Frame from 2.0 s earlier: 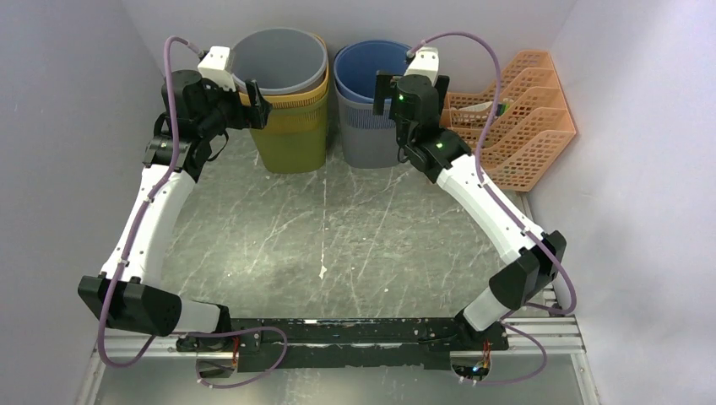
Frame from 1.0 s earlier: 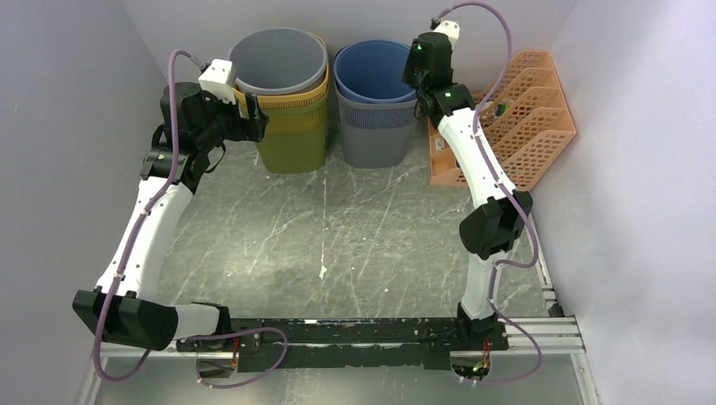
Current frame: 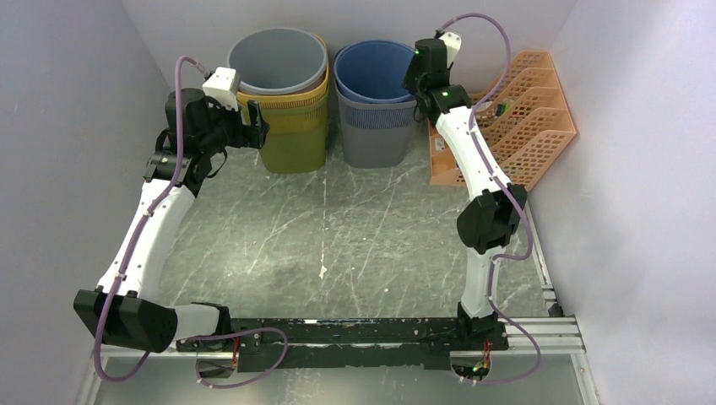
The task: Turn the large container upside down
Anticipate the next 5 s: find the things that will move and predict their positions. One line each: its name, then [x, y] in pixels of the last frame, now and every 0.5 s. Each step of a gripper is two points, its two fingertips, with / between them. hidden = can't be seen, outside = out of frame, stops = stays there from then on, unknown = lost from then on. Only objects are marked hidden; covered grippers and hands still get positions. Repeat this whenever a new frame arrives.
blue plastic bucket: [375, 94] [375, 94] [373, 97] [378, 85] [397, 49] [405, 51] [394, 98] [376, 152] [368, 193] [362, 220] [362, 220]
robot's left gripper: [236, 119]/[268, 126] [235, 120]/[267, 127] [234, 124]/[266, 131] [234, 124]/[266, 131] [232, 124]/[264, 130] [229, 125]/[262, 129] [224, 122]/[258, 125] [213, 120]/[249, 122] [213, 121]/[249, 124] [219, 130]/[253, 132] [223, 136]/[256, 138]
robot's right gripper: [413, 78]/[426, 84] [413, 79]/[424, 83] [420, 81]/[421, 82] [424, 66]/[425, 66] [461, 24]/[463, 24] [479, 22]/[481, 22] [482, 55]/[483, 55] [416, 145]/[418, 145] [392, 172]/[396, 172] [391, 160]/[409, 157] [323, 220]/[338, 202]

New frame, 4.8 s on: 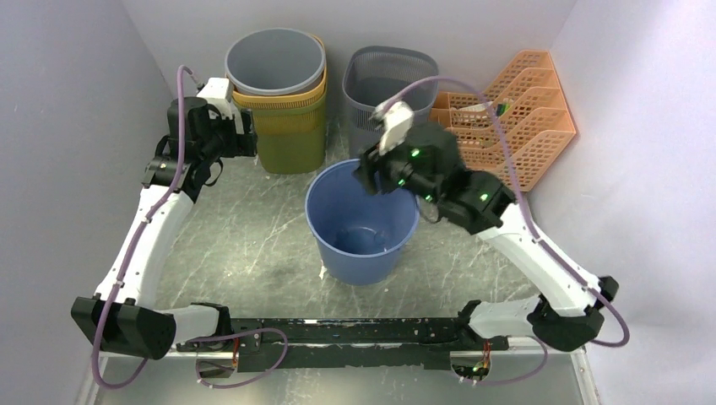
blue plastic bucket: [362, 220] [362, 220] [359, 217] [339, 210] [310, 200] [301, 204] [295, 209] [321, 193] [329, 192] [349, 186] [355, 182]
robot's left gripper: [222, 134]/[256, 136] [223, 137]/[257, 139] [220, 135]/[254, 137] [197, 105]/[236, 107] [192, 102]/[232, 102] [194, 100]/[234, 101] [198, 101]/[237, 102] [203, 105]/[241, 106] [205, 110]/[242, 111] stops
robot's right gripper: [355, 170]/[374, 159] [322, 248]/[335, 228] [329, 240]/[330, 238] [306, 216]/[308, 214] [336, 183]/[337, 183] [321, 188]/[321, 188] [353, 185]/[353, 186] [387, 194]/[387, 195] [392, 202]/[392, 204] [401, 200]/[404, 202] [402, 188]/[412, 192]

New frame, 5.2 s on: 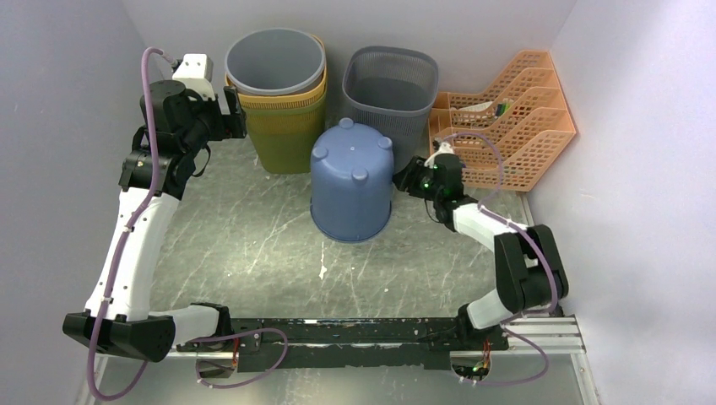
blue plastic bucket: [351, 181] [277, 187] [255, 190] [255, 190] [255, 190] [255, 190] [251, 191] [236, 195] stops
grey square slotted basket: [387, 111] [387, 111] [387, 111] [387, 111] [393, 110] [396, 119] [376, 149] [357, 191] [344, 210] [360, 214] [374, 208]
robot's right gripper: [393, 178]/[404, 181] [301, 205]/[313, 202] [304, 158]/[325, 149] [346, 98]/[371, 87] [357, 115]/[378, 103] [365, 113]/[367, 112] [364, 126]/[366, 126] [387, 165]/[388, 165] [385, 198]/[386, 199] [410, 199]/[410, 199] [427, 195]/[426, 196]

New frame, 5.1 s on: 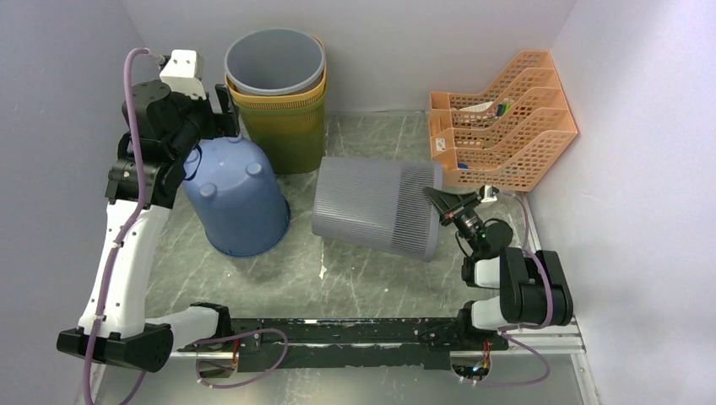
grey square slotted basket: [378, 206] [384, 193] [389, 180] [375, 200] [364, 214] [363, 217] [375, 212] [378, 210] stops
robot's left gripper: [198, 105]/[237, 107] [196, 97]/[236, 100] [195, 97]/[235, 99] [199, 104]/[238, 106] [199, 105]/[238, 108] [199, 105]/[238, 108] [203, 111]/[241, 114] [208, 116]/[245, 119] [210, 117]/[246, 120] [205, 115]/[242, 118] [204, 116]/[242, 119]
robot's right gripper: [424, 191]/[424, 192] [398, 173]/[397, 173] [449, 178]/[448, 179] [426, 206]/[426, 209] [403, 202]/[399, 216] [404, 189]/[402, 205] [411, 169]/[428, 180] [422, 122]/[452, 126] [325, 148]/[356, 130] [274, 184]/[303, 158] [283, 159]/[318, 142]

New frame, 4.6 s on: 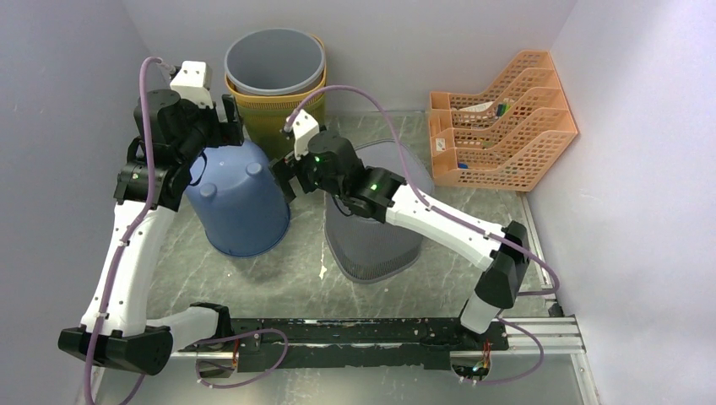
grey square slotted basket: [378, 210] [383, 211] [427, 218] [450, 218] [453, 217] [454, 217] [468, 218] [513, 220] [534, 221] stops
robot's left gripper: [204, 115]/[242, 118] [204, 118]/[242, 121] [207, 121]/[244, 124] [208, 122]/[245, 126] [206, 122]/[244, 126] [206, 122]/[244, 126] [207, 128]/[244, 132] [209, 129]/[245, 133] [209, 130]/[245, 134] [217, 122]/[253, 125] [220, 110]/[256, 115]
robot's right gripper: [276, 180]/[307, 156] [291, 155]/[327, 141] [354, 153]/[392, 147] [429, 136]/[467, 141] [366, 139]/[406, 129] [334, 174]/[367, 160] [367, 190]/[401, 186] [422, 178]/[455, 182] [451, 173]/[483, 180] [379, 153]/[413, 148] [323, 174]/[351, 167]

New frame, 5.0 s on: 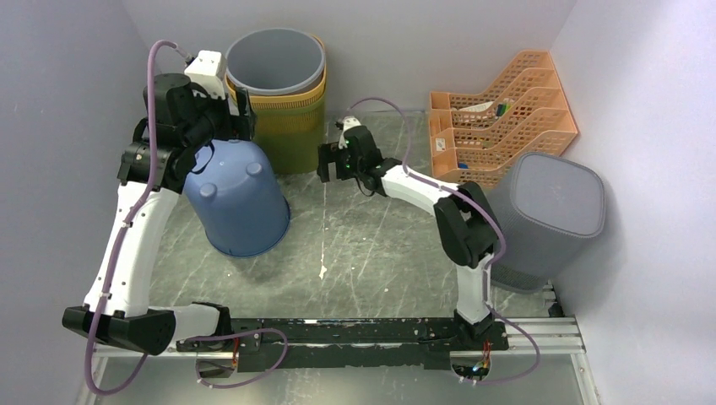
blue plastic bucket: [236, 195] [213, 206] [155, 232] stops
robot's left gripper: [220, 111]/[256, 116] [221, 111]/[257, 118] [221, 115]/[257, 122] [224, 117]/[260, 124] [245, 60]/[279, 72] [295, 83]/[318, 104] [297, 62]/[321, 85] [297, 64]/[321, 85] [295, 74]/[318, 92] [281, 57]/[304, 75] [284, 61]/[305, 77]
robot's right gripper: [317, 172]/[345, 165] [258, 195]/[285, 185] [211, 227]/[236, 211] [260, 212]/[288, 199] [327, 145]/[362, 139] [338, 138]/[372, 133] [357, 142]/[390, 138] [361, 143]/[395, 140] [365, 153]/[397, 150] [365, 153]/[397, 150] [371, 153]/[403, 151]

